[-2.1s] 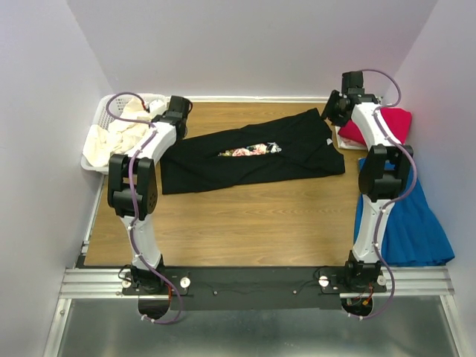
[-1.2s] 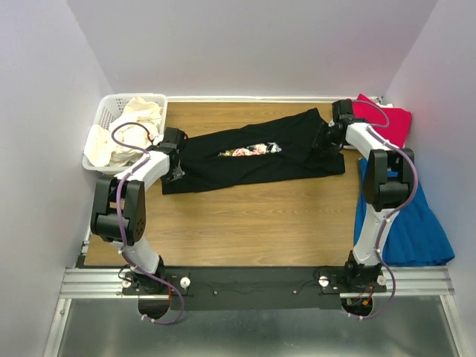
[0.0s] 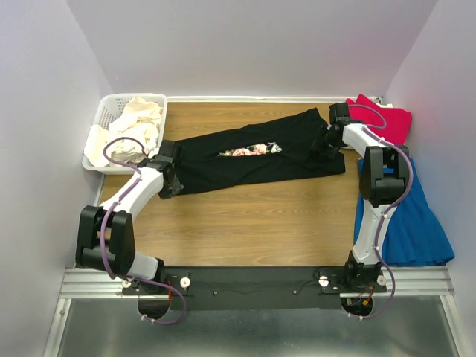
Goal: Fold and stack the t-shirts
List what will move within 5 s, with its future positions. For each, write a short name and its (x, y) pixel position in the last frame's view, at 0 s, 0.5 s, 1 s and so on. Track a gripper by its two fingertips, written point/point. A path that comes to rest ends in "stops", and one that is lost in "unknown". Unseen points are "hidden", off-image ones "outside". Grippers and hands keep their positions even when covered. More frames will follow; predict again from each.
black t-shirt with floral print: (257, 154) (260, 155) (262, 155) (265, 157) (268, 161) (272, 166) (270, 171) stops
robot's left gripper: (171, 195)/(172, 195) (177, 188)/(178, 187) (179, 184)/(181, 184) (184, 195)/(186, 194) (196, 205)/(198, 204) (203, 216)/(203, 216) (191, 219)/(191, 219) (187, 209)/(187, 209) (192, 195)/(192, 195) (196, 189)/(196, 189) (194, 187)/(194, 187)
robot's right gripper: (311, 155)/(320, 159) (314, 156)/(322, 160) (317, 157)/(325, 161) (322, 158)/(331, 162) (325, 161)/(333, 166) (328, 167)/(337, 172) (331, 164)/(340, 168) (329, 162)/(338, 167) (321, 168)/(329, 173) (317, 171)/(319, 173) (312, 157)/(312, 157)

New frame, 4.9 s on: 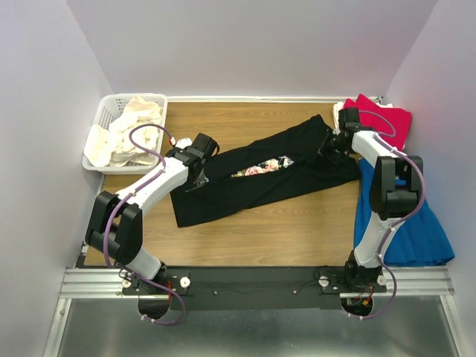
black t-shirt with floral print: (269, 172) (267, 172) (264, 173) (264, 173) (264, 173) (259, 168) (249, 158) (249, 158) (249, 158) (249, 158) (251, 164)
robot's left gripper: (194, 187)/(194, 187) (193, 188)/(193, 188) (193, 187)/(193, 187) (199, 178)/(199, 178) (211, 159)/(211, 159) (213, 158)/(213, 158) (218, 153)/(218, 153) (211, 145)/(211, 145) (195, 128)/(195, 128) (185, 131)/(185, 131) (177, 130)/(177, 130)
robot's right gripper: (314, 161)/(314, 161) (295, 149)/(295, 149) (279, 147)/(279, 147) (277, 141)/(287, 145) (294, 140)/(305, 144) (289, 138)/(300, 141) (275, 127)/(285, 129) (264, 112)/(276, 112) (220, 185)/(231, 181) (201, 204)/(212, 198) (210, 220)/(220, 214)

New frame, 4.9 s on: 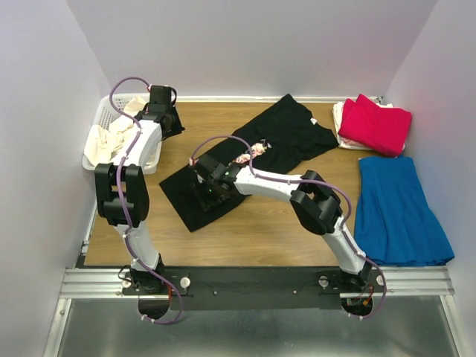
black t-shirt with floral print: (249, 159) (259, 184) (265, 199) (265, 199) (252, 189) (241, 178) (236, 173) stops
robot's left gripper: (178, 131)/(178, 131) (186, 125)/(186, 125) (259, 136)/(259, 136) (281, 149)/(281, 149) (269, 143)/(269, 143) (226, 126)/(226, 126) (225, 121)/(225, 121) (217, 127)/(217, 127) (219, 165)/(219, 165) (219, 204)/(219, 204) (225, 223)/(225, 223)
robot's right gripper: (203, 211)/(213, 205) (234, 245)/(245, 239) (260, 255)/(272, 250) (269, 213)/(283, 214) (274, 207)/(290, 209) (270, 227)/(284, 224) (250, 217)/(260, 214) (262, 213)/(269, 212) (262, 223)/(269, 223) (263, 230)/(270, 229) (268, 233)/(269, 232)

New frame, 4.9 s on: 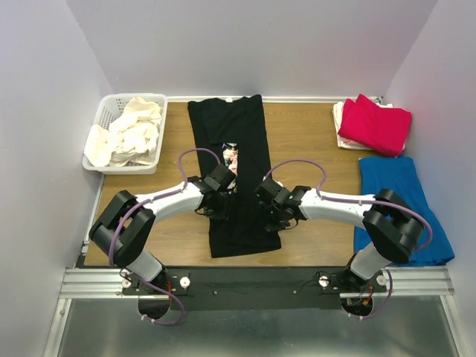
black t-shirt with floral print: (237, 175) (239, 179) (239, 180) (239, 181) (239, 181) (239, 181) (239, 181) (241, 184) (240, 177) (238, 163) (239, 155)
robot's left gripper: (223, 221)/(223, 221) (224, 227)/(224, 227) (226, 228)/(226, 228) (227, 222)/(228, 222) (219, 254)/(227, 252) (215, 262)/(224, 260) (223, 263)/(225, 262) (224, 268)/(224, 268) (228, 252)/(228, 252) (213, 205)/(213, 205) (212, 159)/(212, 159)
robot's right gripper: (266, 231)/(268, 231) (278, 239)/(279, 239) (292, 246)/(292, 246) (285, 240)/(297, 239) (284, 245)/(298, 245) (279, 245)/(293, 244) (281, 246)/(283, 246) (288, 253)/(288, 253) (278, 230)/(278, 230) (273, 188)/(273, 188) (268, 156)/(268, 156)

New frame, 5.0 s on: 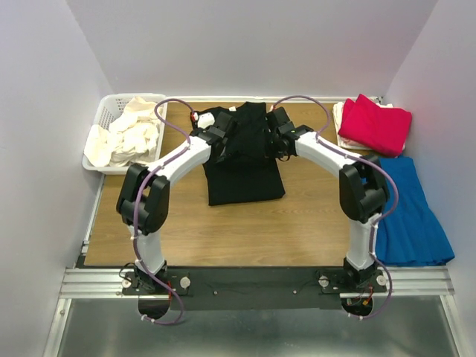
black t-shirt with floral print: (239, 155) (239, 149) (233, 144) stops
robot's left gripper: (212, 159)/(212, 159) (208, 151)/(208, 151) (192, 148)/(195, 147) (188, 151)/(191, 150) (207, 157)/(210, 157) (210, 154)/(213, 153) (206, 131)/(208, 131) (196, 145)/(198, 145) (191, 170)/(202, 167) (196, 182)/(208, 179) (199, 186)/(210, 183)
robot's right gripper: (268, 156)/(268, 156) (264, 145)/(264, 145) (271, 124)/(282, 125) (279, 142)/(291, 143) (254, 155)/(264, 155) (240, 149)/(249, 149) (241, 130)/(250, 130) (276, 127)/(289, 129) (271, 163)/(285, 163) (267, 174)/(280, 174) (265, 179)/(277, 180)

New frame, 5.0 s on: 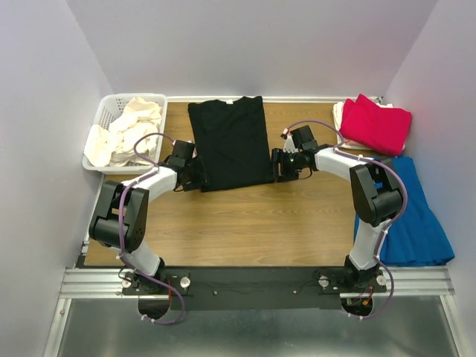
black t-shirt with floral print: (233, 144) (233, 144) (238, 163) (244, 180) (246, 186) (246, 183) (245, 177) (242, 173) (242, 165) stops
robot's left gripper: (199, 186)/(210, 183) (209, 183)/(209, 183) (221, 201)/(221, 201) (218, 230)/(218, 230) (215, 222)/(215, 222) (215, 206)/(215, 206) (206, 169)/(206, 169) (212, 156)/(212, 156) (201, 140)/(216, 136) (201, 136)/(217, 133) (210, 142)/(226, 140)
robot's right gripper: (265, 179)/(277, 180) (267, 181)/(267, 181) (277, 200)/(277, 200) (285, 216)/(285, 216) (289, 212)/(289, 212) (291, 198)/(291, 198) (281, 160)/(281, 160) (274, 154)/(274, 154) (273, 141)/(281, 142) (274, 135)/(283, 137) (258, 153)/(266, 154)

